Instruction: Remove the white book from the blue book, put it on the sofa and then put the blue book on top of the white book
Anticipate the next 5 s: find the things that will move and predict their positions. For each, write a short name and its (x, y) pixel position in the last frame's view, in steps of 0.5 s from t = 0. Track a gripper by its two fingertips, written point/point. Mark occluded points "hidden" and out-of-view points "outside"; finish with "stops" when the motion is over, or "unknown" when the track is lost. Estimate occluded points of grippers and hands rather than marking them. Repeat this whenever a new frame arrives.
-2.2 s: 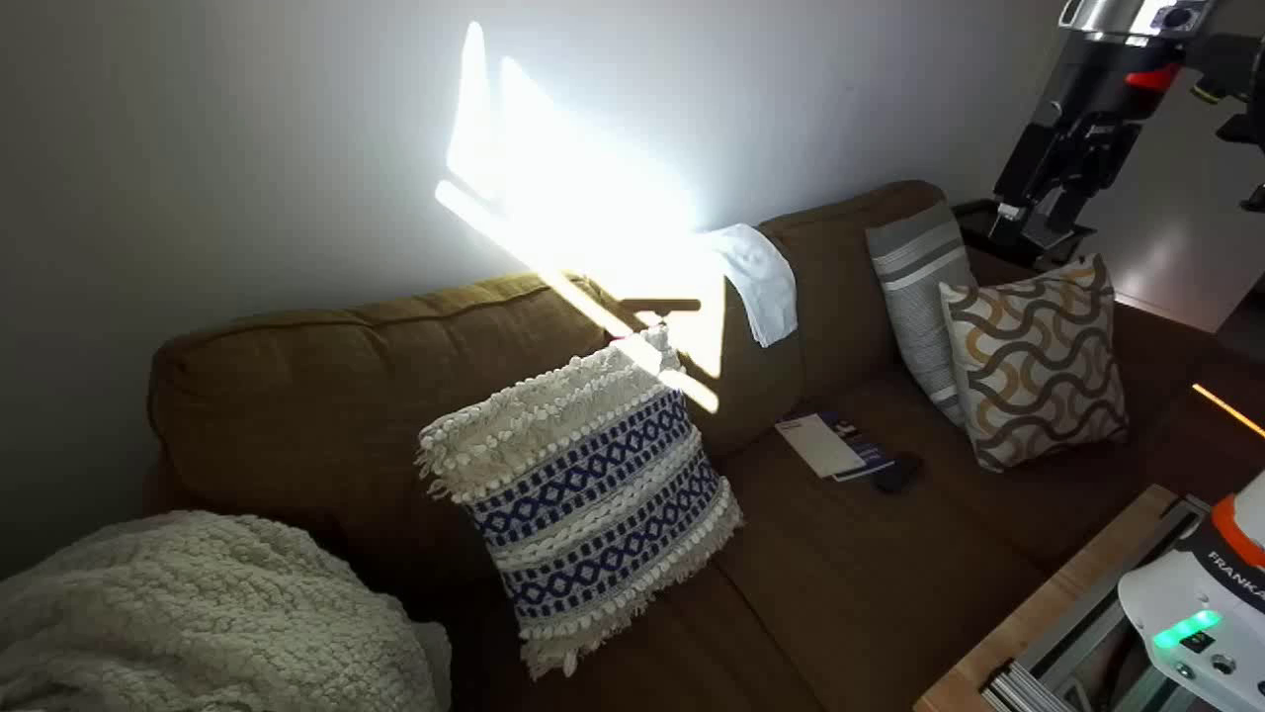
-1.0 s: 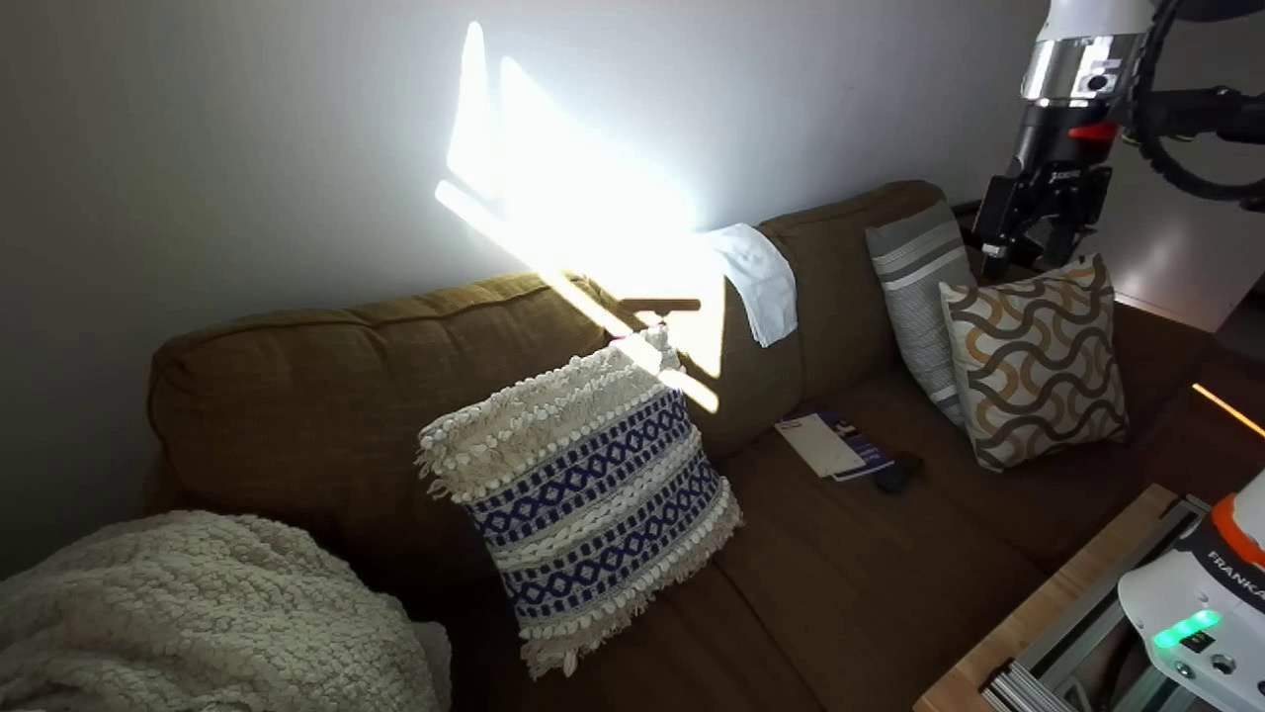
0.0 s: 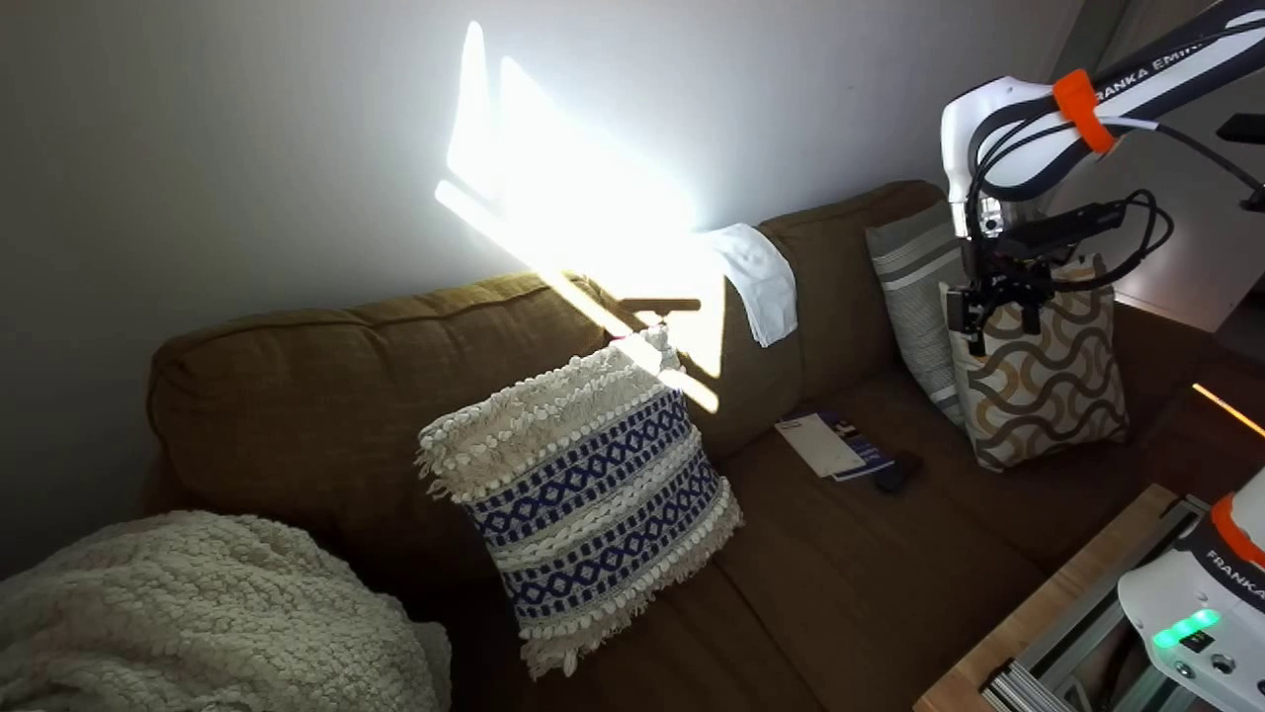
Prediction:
gripper: (1029, 333)/(980, 353) (1031, 371)/(982, 389) (1028, 372)/(979, 390) (1008, 376)/(960, 394) (919, 389)/(877, 401) (904, 397)/(862, 407) (893, 400)/(853, 412) (861, 418)/(827, 434) (843, 436)/(813, 456) (840, 447)/(813, 470) (833, 450)/(808, 474)

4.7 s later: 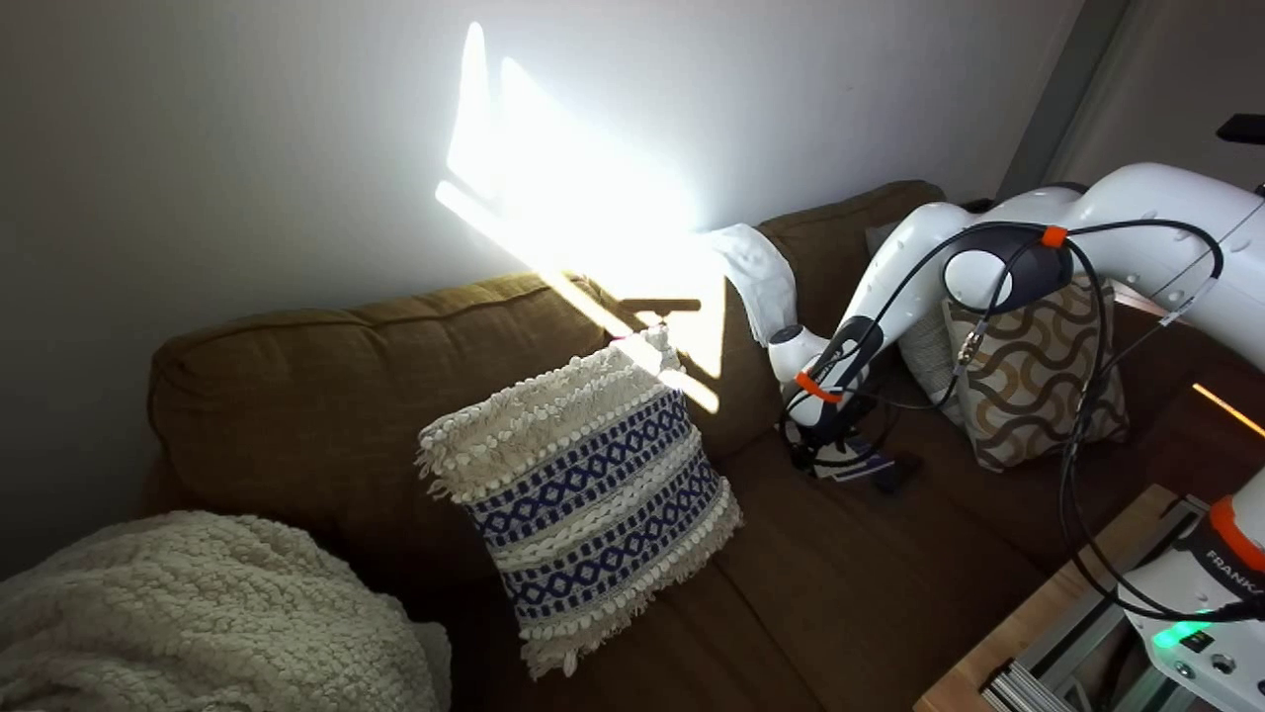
white book: (820, 445) (820, 445) (820, 443) (816, 436) (804, 440) (785, 455) (779, 467) stops
gripper: (838, 450)/(812, 473) (831, 451)/(807, 474) (825, 457)/(814, 469) (825, 450)/(822, 452) (812, 446)/(810, 449) (785, 459)/(783, 461) (781, 464)/(774, 472) (809, 432)/(790, 453) (854, 439)/(830, 456) (883, 444)/(856, 455) (882, 444)/(855, 455)

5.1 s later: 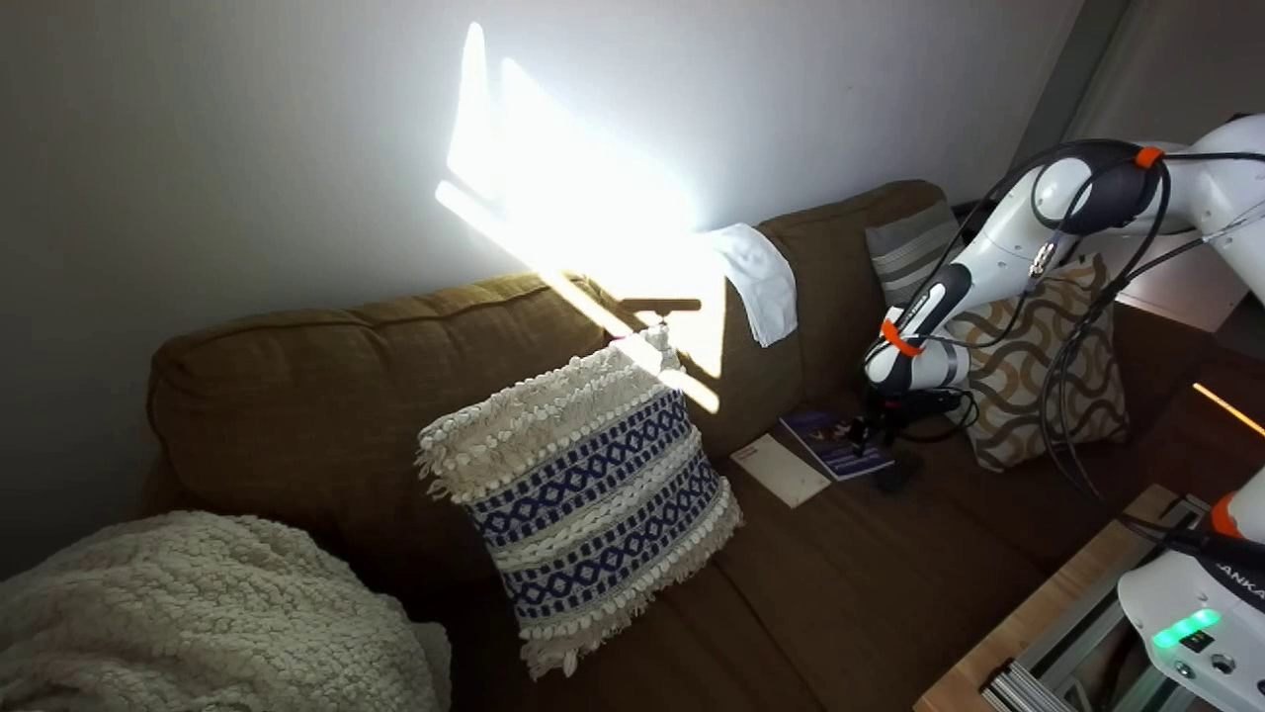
blue book: (836, 441) (836, 441) (836, 441) (836, 440) (836, 439) (833, 435) (829, 429) (825, 422) (824, 412) (816, 402) (796, 409)
gripper: (884, 445)/(857, 455) (901, 448)/(875, 454) (886, 450)/(864, 450) (878, 459)/(856, 454) (868, 460)/(859, 456) (860, 453)/(858, 451) (854, 438)/(852, 437) (845, 425)/(843, 424) (840, 416)/(839, 415) (838, 406)/(838, 405) (831, 417)/(833, 415)

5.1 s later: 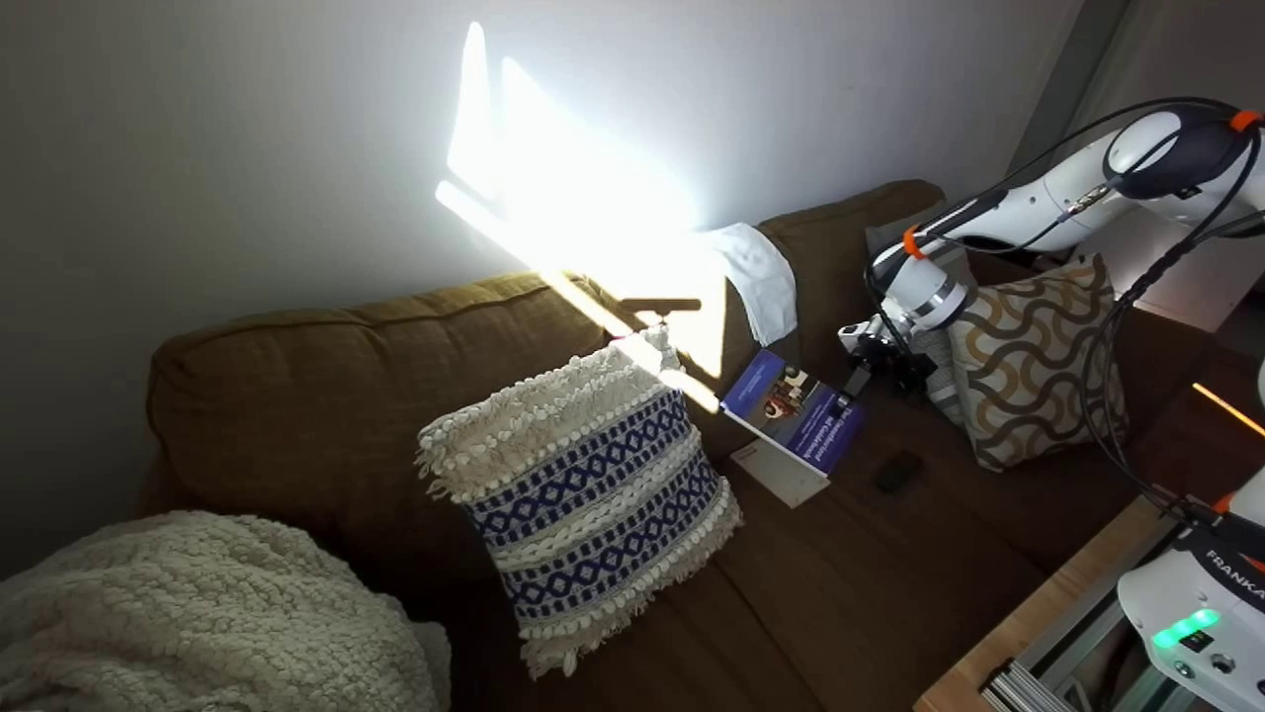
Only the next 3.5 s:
blue book: (793, 411) (796, 444) (789, 467) (785, 472) stops
gripper: (832, 421)/(834, 419) (830, 449)/(830, 447) (817, 468)/(815, 467) (817, 477)/(814, 476) (829, 482)/(818, 479) (848, 473)/(823, 470) (855, 442)/(830, 442) (877, 398)/(852, 397)

